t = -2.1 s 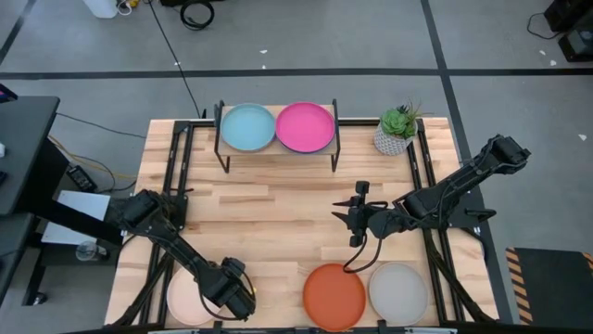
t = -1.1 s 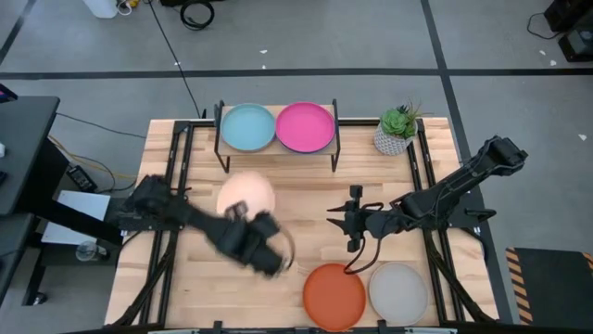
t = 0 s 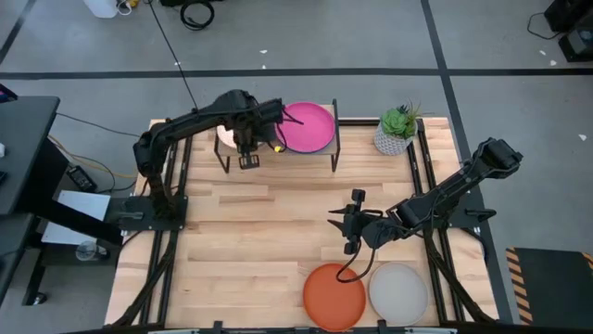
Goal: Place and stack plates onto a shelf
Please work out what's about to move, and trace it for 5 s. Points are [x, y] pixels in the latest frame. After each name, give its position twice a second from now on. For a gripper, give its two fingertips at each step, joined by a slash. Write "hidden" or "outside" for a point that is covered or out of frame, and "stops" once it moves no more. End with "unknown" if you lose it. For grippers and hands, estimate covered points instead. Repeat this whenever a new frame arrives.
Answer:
robot's left gripper: [248, 150]/[248, 150] [244, 146]/[244, 150] [260, 144]/[261, 154] [267, 168]/[265, 178] [239, 137]/[242, 144] [235, 138]/[239, 145] [260, 169]/[260, 177] [275, 207]/[274, 216] [271, 221]/[269, 230] [264, 225]/[263, 234] [264, 225]/[263, 234]
robot's right gripper: [328, 219]/[329, 212] [328, 219]/[330, 212] [329, 219]/[330, 211] [329, 219]/[331, 212] [328, 219]/[330, 212] [328, 219]/[329, 212] [328, 223]/[329, 215] [330, 245]/[330, 238] [333, 263]/[332, 256] [334, 268]/[334, 258] [335, 265]/[335, 262]

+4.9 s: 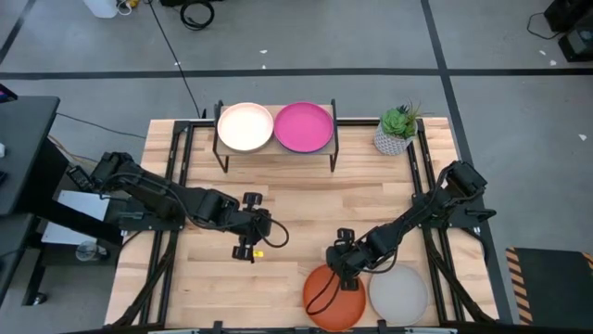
orange plate: [335, 297] [330, 264] [325, 230] [314, 178] [301, 121] [304, 125] stops
gray plate: [398, 294] [398, 294] [398, 294] [398, 294] [398, 294] [398, 294] [398, 294] [398, 294] [398, 294] [394, 291] [384, 282]
robot's left gripper: [264, 225]/[263, 234] [269, 223]/[268, 232] [267, 238]/[266, 246] [266, 239]/[266, 247] [271, 243]/[271, 252] [270, 246]/[270, 255] [274, 242]/[274, 250] [266, 244]/[265, 253] [270, 236]/[271, 244] [276, 227]/[276, 236] [276, 228]/[276, 237]
robot's right gripper: [335, 266]/[335, 260] [336, 257]/[336, 257] [333, 208]/[333, 208] [321, 135]/[321, 135] [314, 97]/[314, 97] [316, 101]/[318, 98] [327, 144]/[328, 139] [348, 216]/[347, 210] [378, 256]/[377, 249] [388, 264]/[388, 257] [390, 264]/[390, 258]

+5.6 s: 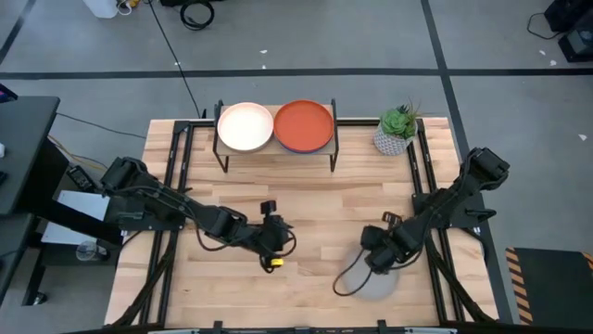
gray plate: [372, 271] [345, 246] [327, 228] [322, 219] [319, 220] [302, 191] [269, 130] [249, 115] [246, 118] stops
robot's left gripper: [293, 228]/[294, 237] [307, 213]/[310, 228] [310, 202]/[314, 216] [308, 201]/[310, 207] [307, 203]/[308, 206] [293, 188]/[294, 191] [249, 118]/[251, 120] [223, 101]/[225, 102] [229, 109]/[231, 110] [225, 107]/[232, 110] [235, 109]/[241, 117]
robot's right gripper: [379, 244]/[379, 243] [360, 220]/[360, 220] [343, 204]/[344, 204] [338, 198]/[338, 197] [333, 205]/[335, 199] [351, 193]/[353, 185] [349, 204]/[351, 197] [347, 208]/[349, 201] stops

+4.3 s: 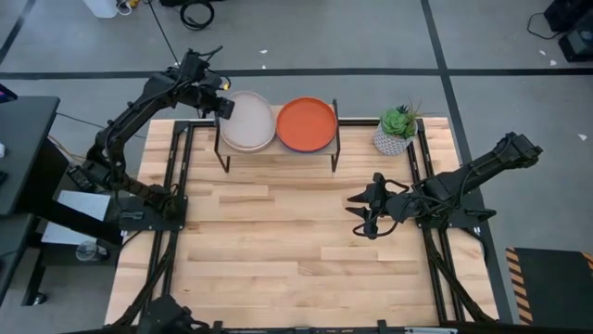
robot's left gripper: [227, 109]/[232, 111] [222, 101]/[231, 106] [260, 123]/[263, 134] [285, 168]/[283, 181] [273, 186]/[271, 198] [262, 191]/[261, 203] [253, 196]/[252, 207] [244, 197]/[243, 208] [244, 205]/[242, 217] [245, 198]/[244, 211] [245, 198]/[244, 210]
robot's right gripper: [346, 208]/[348, 201] [345, 208]/[347, 200] [346, 204]/[348, 196] [354, 189]/[356, 181] [369, 180]/[371, 174] [376, 179]/[377, 172] [373, 183]/[375, 177] stops

